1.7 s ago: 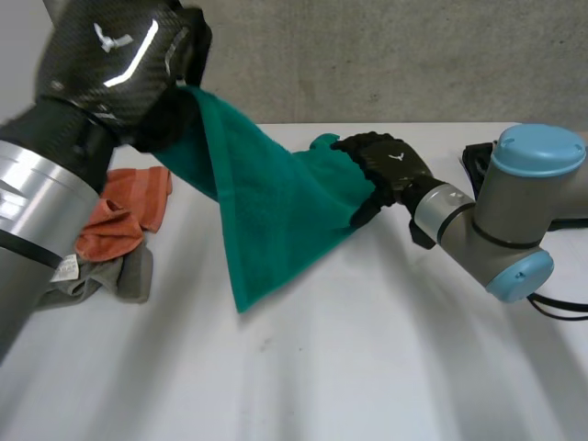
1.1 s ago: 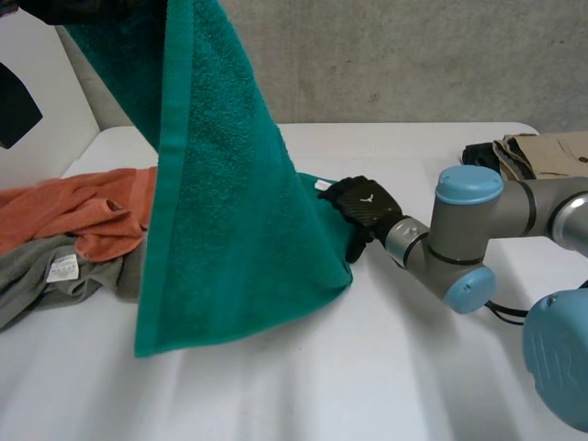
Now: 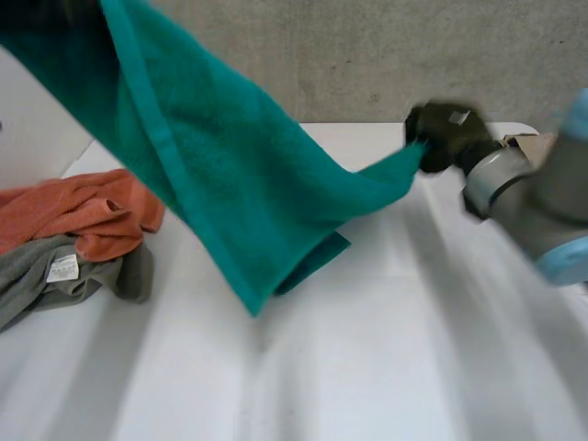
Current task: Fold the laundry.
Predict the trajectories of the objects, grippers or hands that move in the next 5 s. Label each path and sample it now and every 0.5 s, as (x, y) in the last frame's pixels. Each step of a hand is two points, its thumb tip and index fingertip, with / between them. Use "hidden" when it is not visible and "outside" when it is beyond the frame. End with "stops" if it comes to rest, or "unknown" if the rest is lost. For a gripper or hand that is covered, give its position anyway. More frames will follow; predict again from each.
teal green towel: (216, 149) (245, 191) (275, 232) (300, 265) (306, 261) (292, 260) (311, 44) (276, 242) (273, 242) (282, 229) (291, 217)
left black-gloved robot hand: (92, 26)/(96, 9) (151, 137)/(160, 110) (210, 249)/(224, 210) (257, 324)/(273, 281) (255, 251)/(262, 233) (219, 223)/(224, 204) (191, 22)/(188, 9) (202, 263)/(218, 219) (200, 342)/(220, 290) (201, 277)/(216, 237) (201, 213)/(211, 185)
right black-gloved robot hand: (425, 164)/(411, 145) (403, 190)/(391, 170) (381, 216)/(372, 195) (368, 234)/(360, 211) (387, 219)/(379, 192) (391, 193)/(375, 175) (415, 11)/(402, 2) (350, 272)/(329, 248) (353, 269)/(334, 243) (361, 226)/(344, 201) (369, 183)/(354, 160)

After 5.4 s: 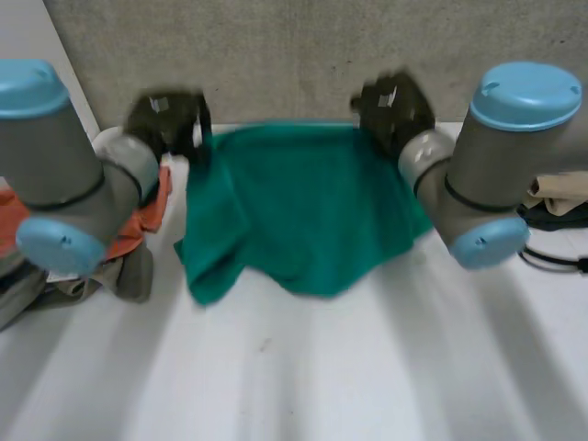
teal green towel: (299, 207) (263, 134) (264, 233) (264, 234) (265, 234) (263, 227) (230, 211) (221, 211) (218, 188) (218, 186) (251, 199)
left black-gloved robot hand: (201, 161)/(208, 142) outside (173, 305)/(188, 263) (154, 317)/(168, 272) (151, 278)/(153, 254) (143, 219)/(149, 199) (161, 126)/(165, 98) (160, 85)/(164, 56) (136, 60)/(140, 28) (75, 57)/(75, 24) (106, 120)/(110, 92)
right black-gloved robot hand: (375, 149)/(362, 127) (379, 120)/(365, 103) (347, 285)/(325, 258) (348, 293)/(322, 254) (370, 293)/(329, 223) (399, 251)/(365, 198) (307, 295)/(304, 206) (321, 289)/(324, 207) (349, 281)/(342, 214) (420, 160)/(413, 136) (435, 194)/(424, 167)

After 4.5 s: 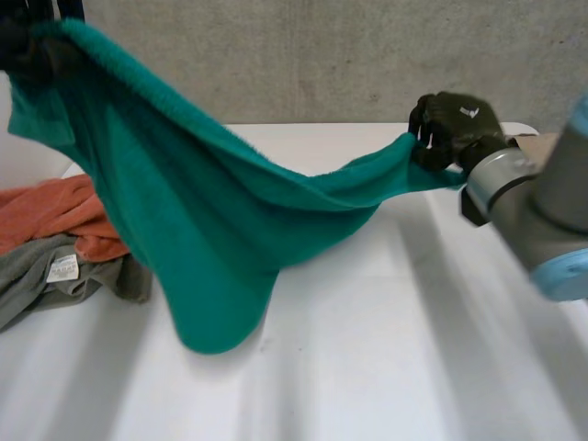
teal green towel: (218, 186) (251, 199) (285, 212) (319, 225) (320, 223) (315, 223) (312, 179) (309, 135) (304, 127) (302, 176) (307, 208)
left black-gloved robot hand: (75, 57)/(75, 24) (106, 120)/(110, 92) (137, 183)/(144, 159) (168, 246)/(178, 227) (160, 233)/(167, 215) (160, 233)/(167, 215) (149, 158)/(156, 137) (138, 84)/(145, 60) (141, 100)/(149, 78) (151, 214)/(162, 194) (147, 246)/(156, 224)
right black-gloved robot hand: (420, 160)/(413, 136) (435, 194)/(424, 167) (449, 229)/(435, 198) (464, 264)/(447, 230) (494, 303)/(461, 255) (469, 283)/(450, 251) (497, 184)/(481, 158) (525, 85)/(512, 65) (511, 90)/(499, 73) (471, 213)/(458, 196) (480, 253)/(468, 237)

